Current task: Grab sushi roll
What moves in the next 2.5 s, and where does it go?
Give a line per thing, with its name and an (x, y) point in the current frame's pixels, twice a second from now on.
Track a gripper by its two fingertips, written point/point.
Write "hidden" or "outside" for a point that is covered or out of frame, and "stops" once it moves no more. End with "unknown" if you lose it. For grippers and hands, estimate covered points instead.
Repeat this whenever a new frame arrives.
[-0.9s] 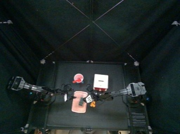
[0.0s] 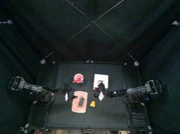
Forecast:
robot's left gripper: (77, 91)/(78, 97) (83, 96)/(83, 102) (83, 99)/(81, 105) (81, 91)/(82, 98) (80, 95)/(84, 101) (80, 100)/(84, 105)
robot's right gripper: (93, 95)/(96, 90) (100, 96)/(103, 91) (101, 96)/(103, 91) stops

